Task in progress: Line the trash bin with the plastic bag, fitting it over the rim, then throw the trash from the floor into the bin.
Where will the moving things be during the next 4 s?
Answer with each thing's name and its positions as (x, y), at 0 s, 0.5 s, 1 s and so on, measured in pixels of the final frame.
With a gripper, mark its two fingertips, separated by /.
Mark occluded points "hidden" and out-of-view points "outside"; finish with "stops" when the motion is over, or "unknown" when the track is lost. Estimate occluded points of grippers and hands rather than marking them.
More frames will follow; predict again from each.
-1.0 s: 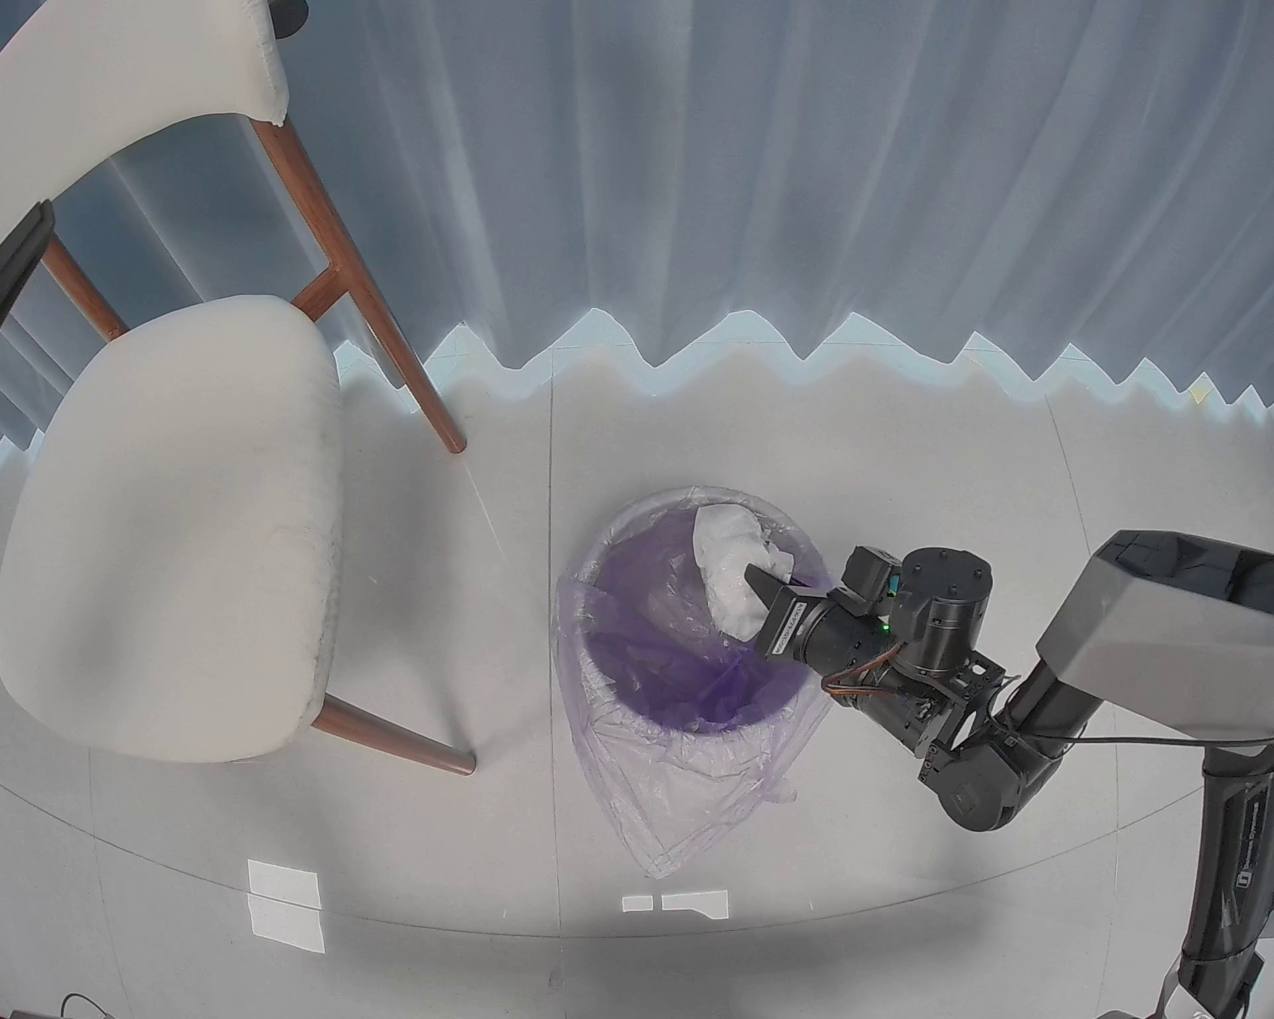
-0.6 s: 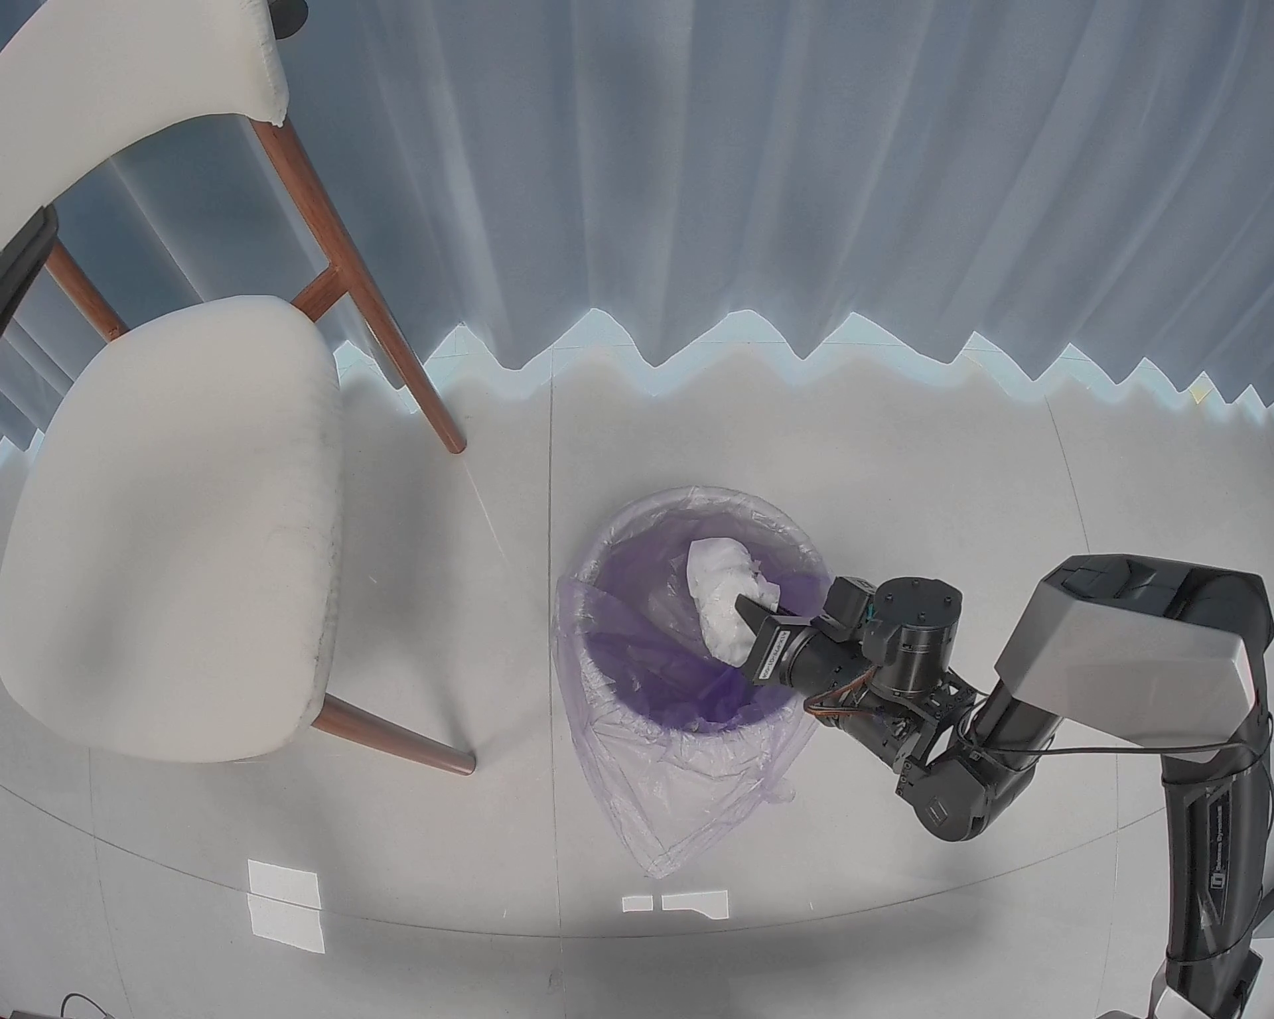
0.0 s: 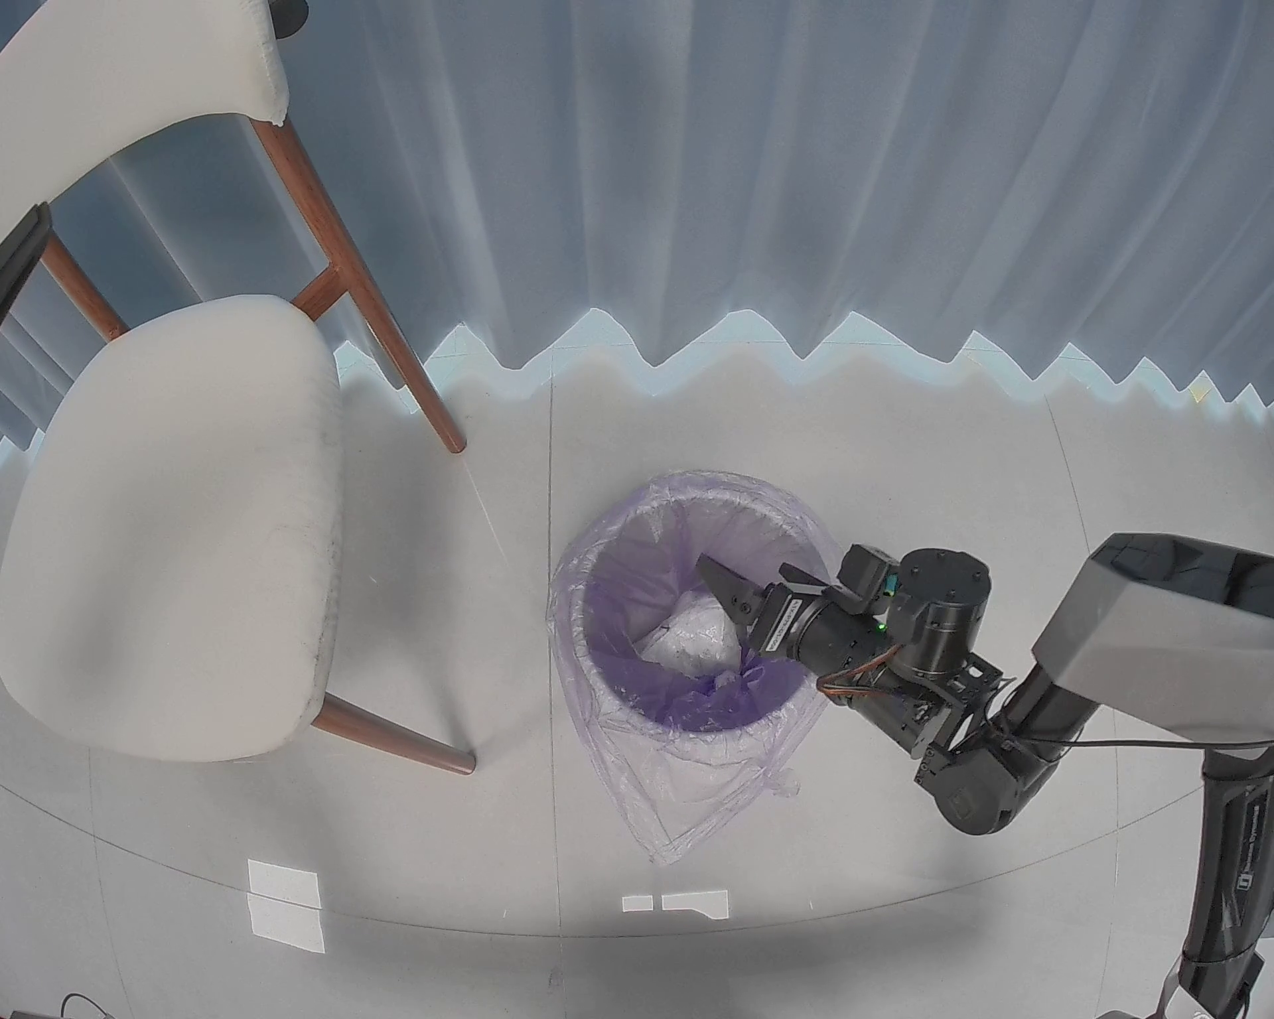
robot's left gripper: (32, 204)/outside outside outside (99, 857)/(130, 1016) (62, 848)/(152, 905) (33, 848)/(118, 878) (63, 857)/(156, 909) (63, 857)/(157, 909) unknown
robot's right gripper: (707, 565)/(785, 575) (931, 483)/(997, 510) (1185, 545)/(1220, 571) (1222, 800)/(1266, 766) (1213, 839)/(1272, 800) (1204, 849)/(1269, 808) stops

